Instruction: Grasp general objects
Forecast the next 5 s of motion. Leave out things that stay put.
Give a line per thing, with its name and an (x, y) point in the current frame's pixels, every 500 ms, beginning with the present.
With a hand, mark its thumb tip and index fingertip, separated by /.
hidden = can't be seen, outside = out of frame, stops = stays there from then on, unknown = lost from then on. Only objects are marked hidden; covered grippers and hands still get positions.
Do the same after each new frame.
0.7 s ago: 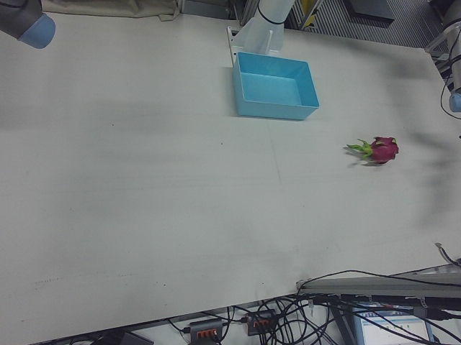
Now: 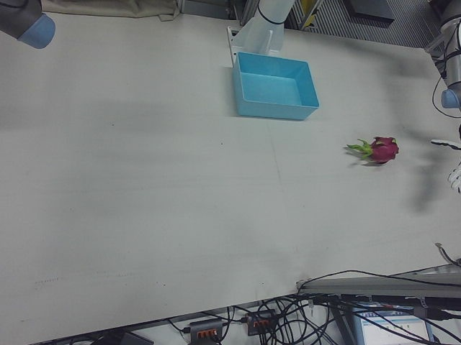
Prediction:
pink dragon fruit: (379, 150) (379, 150) (379, 150) (377, 150) (376, 151) (373, 148) (371, 143) (371, 137) (369, 119) (368, 101) (342, 82)
white robot hand: (431, 142)/(448, 179) (416, 140)/(425, 176) (401, 138)/(403, 173) (392, 137)/(389, 170) (385, 135)/(378, 167) (380, 131)/(371, 162) (378, 124)/(368, 154) (373, 125)/(369, 149) (373, 109)/(365, 131) (373, 92)/(362, 113) (351, 75)/(336, 91)

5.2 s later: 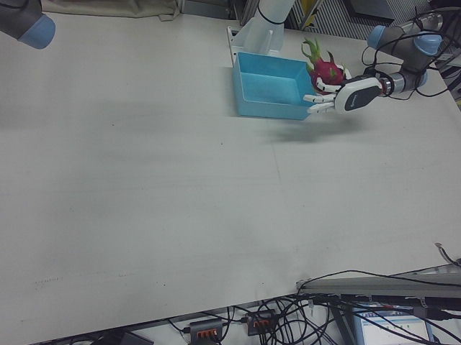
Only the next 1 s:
pink dragon fruit: (325, 73) (309, 75) (292, 77)
white robot hand: (336, 66)/(318, 79) (327, 59)/(303, 78) (318, 52)/(287, 77)

